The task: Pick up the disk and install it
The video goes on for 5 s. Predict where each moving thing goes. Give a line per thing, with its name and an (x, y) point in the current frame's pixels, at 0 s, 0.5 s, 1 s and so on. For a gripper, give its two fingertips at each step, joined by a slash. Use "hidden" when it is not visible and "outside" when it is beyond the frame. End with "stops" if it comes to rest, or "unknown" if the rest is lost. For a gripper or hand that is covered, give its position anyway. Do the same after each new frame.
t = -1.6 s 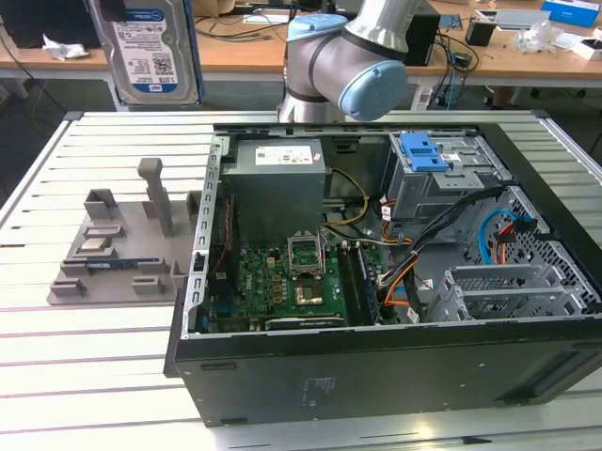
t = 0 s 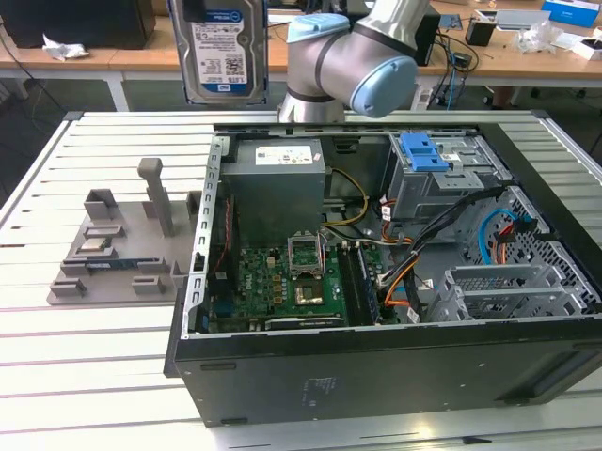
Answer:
hard disk in blue caddy: (220, 43) (241, 44) (262, 45) (284, 46) (305, 47) (309, 51) (313, 54) (317, 58) (320, 62) (323, 67) (326, 71)
black two-finger gripper: (195, 21)/(197, 11) (217, 21)/(218, 12) (239, 22)/(240, 12) (262, 23)/(262, 13) (284, 23)/(284, 13) (289, 27)/(289, 16) (293, 30)/(293, 20) (296, 34)/(296, 24) (298, 38)/(298, 27) (301, 42)/(301, 32) (303, 47)/(303, 36)

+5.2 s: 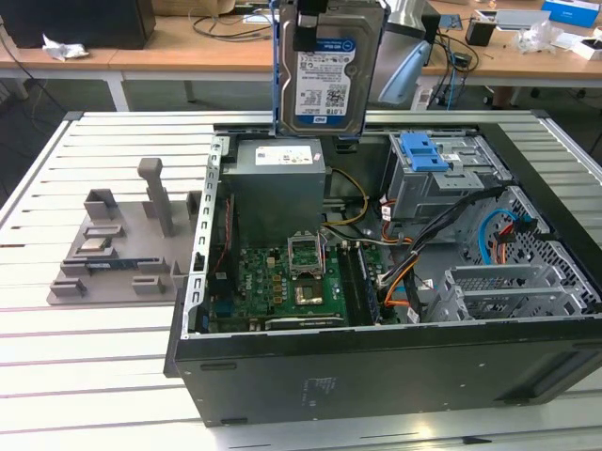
hard disk in blue caddy: (327, 73) (330, 78) (332, 83) (335, 87) (338, 92) (341, 99) (345, 106) (348, 112) (352, 119) (356, 128) (363, 141)
black two-finger gripper: (304, 49)/(304, 38) (306, 54)/(306, 43) (309, 59)/(308, 47) (311, 64)/(311, 52) (314, 70)/(313, 58) (317, 77)/(316, 64) (320, 84)/(319, 71) (323, 92)/(322, 78) (326, 99)/(325, 85) (331, 109)/(329, 95) (338, 123)/(336, 108)

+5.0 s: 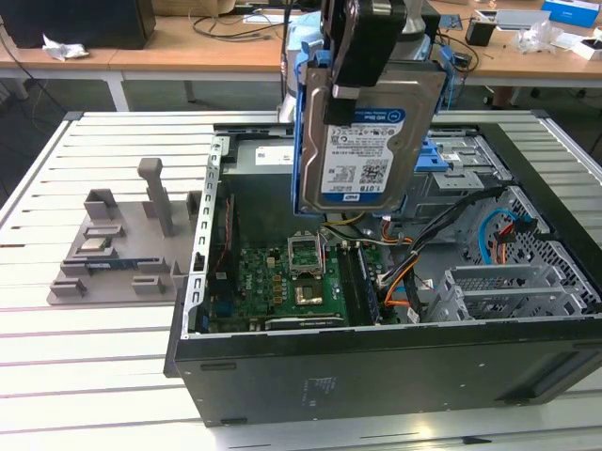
hard disk in blue caddy: (363, 141) (372, 153) (387, 161) (409, 163) (431, 165) (454, 167) (476, 169) (502, 178) (529, 187) (551, 195) (557, 200)
black two-finger gripper: (338, 123)/(336, 108) (345, 137)/(343, 121) (360, 146)/(357, 130) (384, 149)/(380, 133) (409, 153)/(404, 137) (433, 156)/(427, 140) (458, 160)/(451, 144) (493, 169)/(484, 153) (527, 179)/(517, 163) (556, 188)/(545, 171) (562, 193)/(550, 176)

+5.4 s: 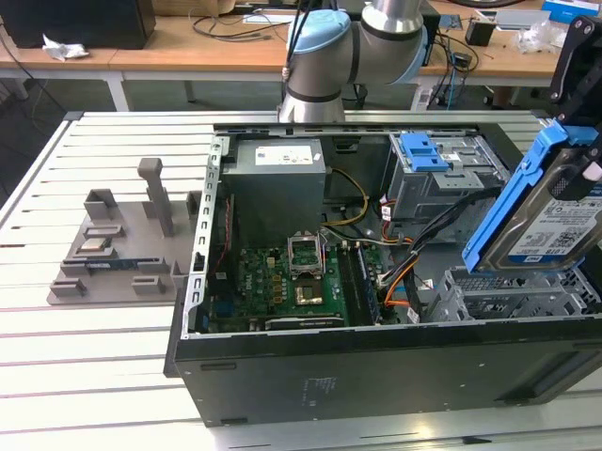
hard disk in blue caddy: (562, 204) (562, 204) (562, 204) (562, 204) (557, 210) (552, 216) (547, 222) (543, 228) (536, 237) (530, 243) (527, 247)
black two-finger gripper: (566, 197)/(555, 180) (566, 197)/(555, 180) (566, 197)/(555, 180) (566, 197)/(555, 180) (561, 204)/(550, 188) (555, 211)/(545, 195) (550, 218)/(539, 202) (545, 225)/(534, 210) (537, 236)/(527, 220) (531, 244)/(522, 228) (528, 248)/(519, 233)

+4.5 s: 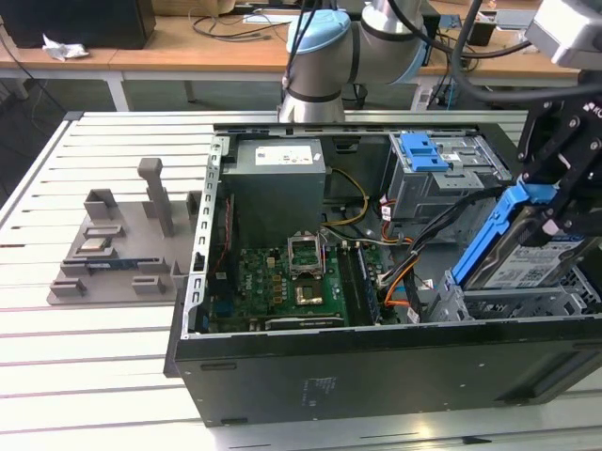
hard disk in blue caddy: (530, 243) (527, 247) (525, 250) (524, 252) (512, 269) (493, 297) stops
black two-finger gripper: (531, 244)/(522, 228) (528, 248)/(519, 233) (526, 252)/(517, 237) (525, 253)/(517, 238) (524, 253)/(511, 234) (521, 250)/(504, 232) (521, 247)/(506, 233) (520, 245)/(508, 234) (526, 242)/(515, 233) (539, 239)/(529, 231) (548, 238)/(538, 230)

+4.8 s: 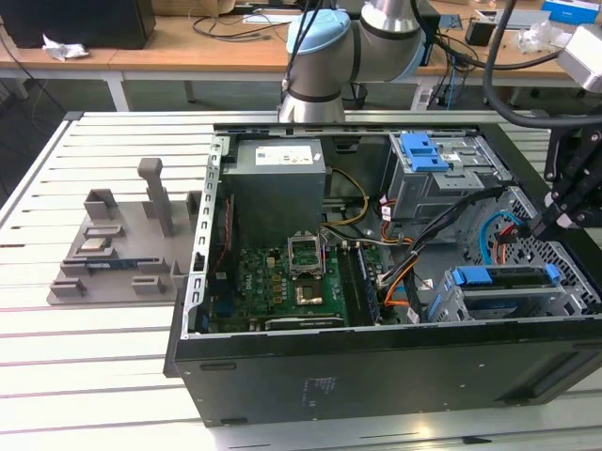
black two-finger gripper: (547, 238)/(537, 229) (550, 238)/(539, 230) (552, 238)/(541, 231) (553, 239)/(541, 231) (553, 240)/(541, 231) (558, 244)/(535, 225) (561, 243)/(542, 227) (566, 240)/(552, 228) (562, 242)/(546, 230) (554, 241)/(538, 226) (543, 234)/(528, 214)

